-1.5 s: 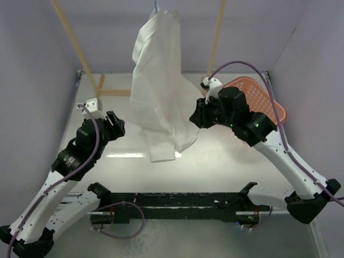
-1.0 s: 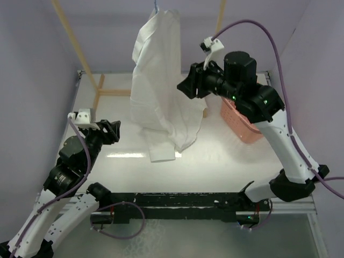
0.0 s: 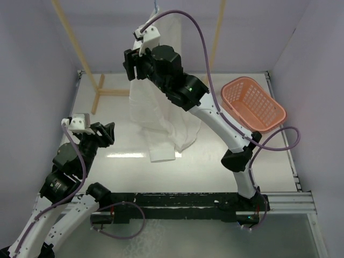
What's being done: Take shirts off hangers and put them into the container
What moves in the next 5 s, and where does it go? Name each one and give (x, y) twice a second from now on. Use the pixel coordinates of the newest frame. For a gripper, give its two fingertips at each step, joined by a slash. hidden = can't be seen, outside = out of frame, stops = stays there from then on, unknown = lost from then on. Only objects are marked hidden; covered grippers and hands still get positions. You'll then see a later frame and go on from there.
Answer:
white shirt: (163, 91) (166, 92) (169, 93) (176, 94) (175, 88) (175, 85) (186, 98) (191, 116) (193, 135) (194, 147) (191, 146)
blue wire hanger: (156, 35) (160, 35) (164, 35) (185, 35) (172, 34) (175, 34) (184, 51) (183, 75) (180, 102) (177, 119) (174, 119)
robot's left gripper: (99, 121)/(113, 121) (99, 121)/(112, 122) (99, 121)/(112, 122) (98, 121)/(112, 121) (98, 122)/(111, 121) (97, 122)/(111, 121) (100, 119)/(118, 121) (121, 99)/(140, 110) (127, 92)/(143, 105) (137, 99)/(150, 112) (143, 102)/(147, 106)
robot's right gripper: (126, 62)/(141, 55) (131, 59)/(147, 54) (166, 54)/(177, 53) (174, 49)/(182, 49) (179, 46)/(179, 46) (187, 40)/(187, 40) (196, 58)/(196, 58) (215, 120)/(215, 120) (206, 135)/(206, 135) (203, 133)/(203, 133) (198, 134)/(198, 134)

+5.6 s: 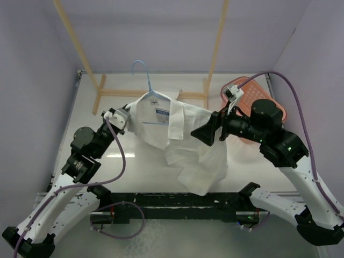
white shirt: (184, 139) (183, 136) (183, 133) (182, 131) (182, 129) (183, 128) (187, 130) (187, 131) (183, 128) (182, 127) (180, 127)
blue wire hanger: (155, 107) (163, 102) (170, 97) (173, 90) (170, 89) (171, 94) (178, 103) (175, 101) (168, 94) (167, 94) (165, 95)
robot's left gripper: (128, 105)/(128, 105) (121, 102)/(121, 102) (123, 88)/(123, 88) (141, 97)/(141, 97) (136, 98)/(136, 98) (135, 98)/(135, 98) (139, 104)/(139, 104) (135, 103)/(135, 103) (132, 99)/(132, 99) (132, 101)/(132, 101) (129, 101)/(129, 101)
robot's right gripper: (192, 130)/(205, 120) (203, 115)/(218, 107) (184, 103)/(201, 97) (180, 100)/(196, 94) (176, 105)/(192, 100) (194, 101)/(194, 100) (231, 95)/(231, 95) (259, 98)/(264, 98) (223, 127)/(240, 121) (204, 127)/(218, 120) (202, 127)/(204, 126)

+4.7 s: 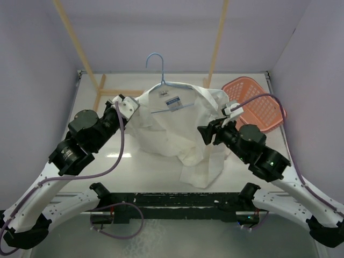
white shirt: (182, 128) (178, 127) (185, 132) (183, 138) (180, 144) (175, 150) (169, 156) (170, 159) stops
blue wire hanger: (167, 95) (164, 95) (167, 114) (164, 121) (170, 113) (173, 116) (176, 119) (180, 130) (184, 130) (184, 130) (188, 129)
robot's left gripper: (131, 101)/(131, 101) (129, 103)/(129, 103) (127, 112)/(127, 112) (122, 122)/(122, 122) (130, 110)/(130, 110) (130, 112)/(130, 112) (135, 113)/(135, 113) (143, 120)/(143, 120) (149, 118)/(149, 118) (149, 118)/(149, 118) (143, 105)/(156, 122)
robot's right gripper: (198, 126)/(210, 120) (213, 121)/(213, 121) (261, 89)/(261, 89) (237, 92)/(248, 91) (238, 124)/(254, 117) (229, 129)/(243, 124) (235, 128)/(244, 123) (218, 138)/(224, 129) (205, 135)/(207, 133) (204, 136)/(209, 130) (206, 133)/(206, 133)

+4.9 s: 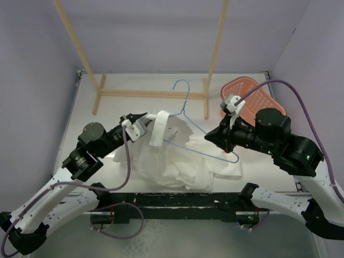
blue wire hanger: (185, 130) (205, 124) (216, 100) (206, 64) (196, 31) (192, 30) (192, 31) (192, 32) (191, 32) (190, 32) (187, 32)
robot's left gripper: (147, 112)/(151, 119) (135, 97)/(153, 115) (134, 104)/(152, 121) (131, 109)/(149, 123) (132, 109)/(150, 123) (131, 109)/(150, 123) (134, 109)/(151, 124) (148, 119)/(148, 119) (136, 123)/(136, 123) (137, 131)/(137, 131) (136, 146)/(136, 146)
robot's right gripper: (205, 134)/(205, 134) (219, 130)/(219, 130) (226, 108)/(226, 108) (204, 62)/(204, 62) (204, 38)/(204, 38) (198, 35)/(198, 35) (192, 50)/(211, 44) (212, 106)/(228, 102) (209, 146)/(221, 147) (206, 155)/(219, 158) (194, 156)/(209, 158)

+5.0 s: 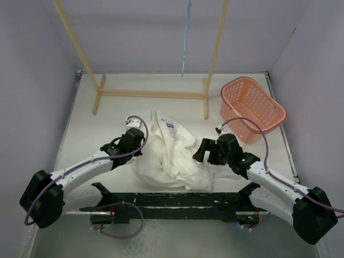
white shirt: (176, 156) (173, 155) (172, 152) (172, 153) (170, 156) (175, 149) (205, 118) (241, 67) (286, 51) (277, 78) (254, 94)
robot's left gripper: (137, 146)/(137, 146) (144, 149)/(144, 149) (157, 151)/(157, 151) (171, 152)/(171, 152) (176, 151)/(176, 151) (178, 145)/(178, 145) (171, 122)/(178, 128) (149, 128)/(155, 134) (138, 132)/(144, 138) (143, 135)/(149, 140) (137, 129)/(144, 135)
robot's right gripper: (194, 156)/(208, 158) (186, 155)/(199, 157) (175, 146)/(186, 148) (168, 145)/(179, 147) (165, 145)/(169, 147) (171, 137)/(171, 137) (206, 96)/(206, 96) (252, 33)/(253, 33) outside (300, 38)/(301, 38) (263, 63)/(263, 63)

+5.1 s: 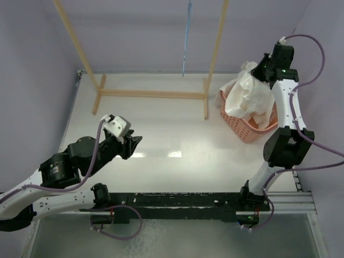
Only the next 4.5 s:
robot's left gripper: (135, 130)/(142, 136) (135, 137)/(142, 143) (136, 139)/(144, 145) (136, 139)/(143, 144) (134, 138)/(142, 144) stops
robot's right gripper: (254, 73)/(254, 73) (245, 100)/(253, 104) (252, 93)/(262, 99) (241, 72)/(249, 76) (226, 81)/(234, 84) (225, 84)/(229, 86) (225, 84)/(228, 85) (226, 85)/(227, 86) (229, 86)/(229, 86) (261, 89)/(261, 89)

